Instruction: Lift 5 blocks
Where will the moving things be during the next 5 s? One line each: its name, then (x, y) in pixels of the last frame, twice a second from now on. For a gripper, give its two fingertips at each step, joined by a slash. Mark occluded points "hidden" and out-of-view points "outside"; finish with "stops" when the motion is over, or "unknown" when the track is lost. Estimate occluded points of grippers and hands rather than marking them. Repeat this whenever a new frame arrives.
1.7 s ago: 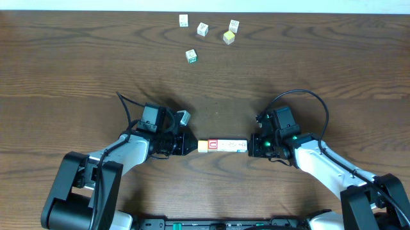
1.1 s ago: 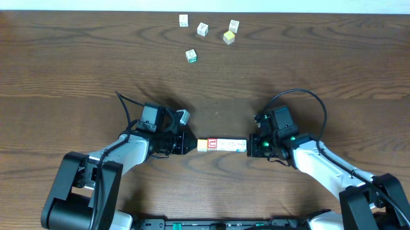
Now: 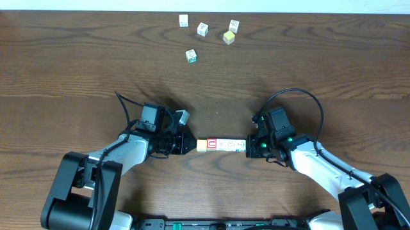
yellow-topped block: (202, 145) (202, 145) (201, 145) (201, 145) (201, 144) (201, 142) (201, 142) (202, 142) (201, 142) (202, 138) (202, 134)
red U letter block: (211, 144) (211, 144) (211, 144) (211, 144) (210, 143) (210, 141) (211, 141) (211, 141) (211, 140) (212, 137) (212, 134)
white picture block: (221, 144) (221, 145) (221, 144) (221, 144) (220, 143) (220, 142) (221, 141) (221, 141) (221, 141) (222, 137) (222, 134)
white sun picture block: (231, 145) (231, 145) (231, 144) (230, 144) (230, 144) (230, 142) (230, 141) (231, 141) (231, 141) (231, 137) (232, 134)
white block with blue side: (241, 146) (241, 146) (241, 145) (240, 144) (240, 144) (240, 142) (240, 142) (240, 141) (241, 141) (241, 138) (242, 134)
robot's left gripper: (197, 145)/(197, 145) (197, 145)/(197, 145) (197, 145)/(198, 145) (196, 145)/(197, 145) (196, 145)/(196, 145) (196, 142)/(196, 142) (198, 142)/(198, 142) (198, 142)/(198, 142) (198, 142)/(198, 142) (198, 139)/(198, 140) (198, 134)/(199, 134)
robot's right gripper: (246, 147)/(246, 147) (246, 147)/(246, 147) (246, 147)/(246, 147) (245, 145)/(245, 145) (243, 145)/(243, 145) (243, 144)/(243, 144) (244, 143)/(244, 143) (244, 143)/(244, 143) (245, 142)/(245, 142) (245, 141)/(245, 141) (246, 135)/(246, 135)

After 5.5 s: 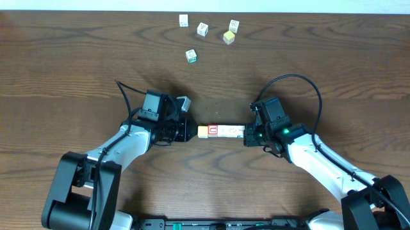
yellow-topped block: (203, 132) (202, 129) (202, 127) (203, 125) (204, 120) (204, 119) (204, 118) (204, 115) stops
red U letter block: (213, 131) (211, 127) (212, 126) (213, 124) (214, 120) (214, 118) (214, 117) (215, 115) (215, 113) stops
white picture block: (223, 131) (222, 126) (222, 125) (223, 124) (224, 120) (224, 118) (224, 118) (225, 116) (225, 114) stops
white sun picture block: (233, 131) (231, 125) (232, 125) (233, 124) (234, 120) (234, 118) (235, 118) (235, 117) (236, 116) (235, 114) (235, 112)
white block with blue side: (242, 132) (241, 125) (242, 125) (242, 124) (244, 121) (244, 118) (244, 118) (245, 118) (245, 118) (245, 115) (245, 112)
robot's left gripper: (199, 131)/(199, 131) (198, 129)/(199, 129) (198, 128)/(199, 128) (199, 124)/(199, 124) (199, 120)/(200, 120) (199, 118)/(200, 118) (199, 118)/(200, 118) (200, 113)/(200, 113) stops
robot's right gripper: (246, 133)/(246, 133) (246, 125)/(246, 125) (246, 126)/(246, 126) (247, 126)/(247, 126) (248, 121)/(248, 121) (248, 120)/(248, 120) (249, 119)/(249, 119) (249, 119)/(249, 119) (249, 120)/(249, 120) (250, 117)/(250, 117) (249, 113)/(249, 113)

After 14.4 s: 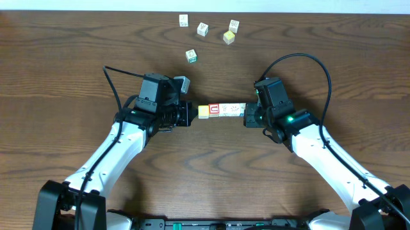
yellow-topped block: (203, 112) (203, 113) (203, 114) (203, 117) (203, 118) (203, 118) (204, 117) (203, 117) (203, 118) (204, 120) (203, 122)
red U letter block: (214, 111) (213, 111) (213, 112) (212, 113) (212, 114) (212, 114) (213, 114) (213, 114) (214, 115) (214, 117) (212, 119)
robot's left gripper: (199, 110)/(200, 110) (199, 113)/(200, 113) (199, 113)/(199, 113) (199, 116)/(199, 116) (199, 119)/(200, 119) (199, 118)/(200, 118) (200, 117)/(200, 117) (199, 116)/(200, 116) (200, 118)/(201, 118) (201, 121)/(202, 121) (199, 122)/(199, 122)

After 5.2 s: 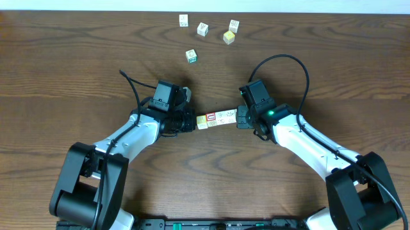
robot's right gripper: (245, 115)/(245, 115) (244, 116)/(244, 116) (245, 116)/(245, 116) (245, 120)/(245, 120) (244, 123)/(244, 123) stops

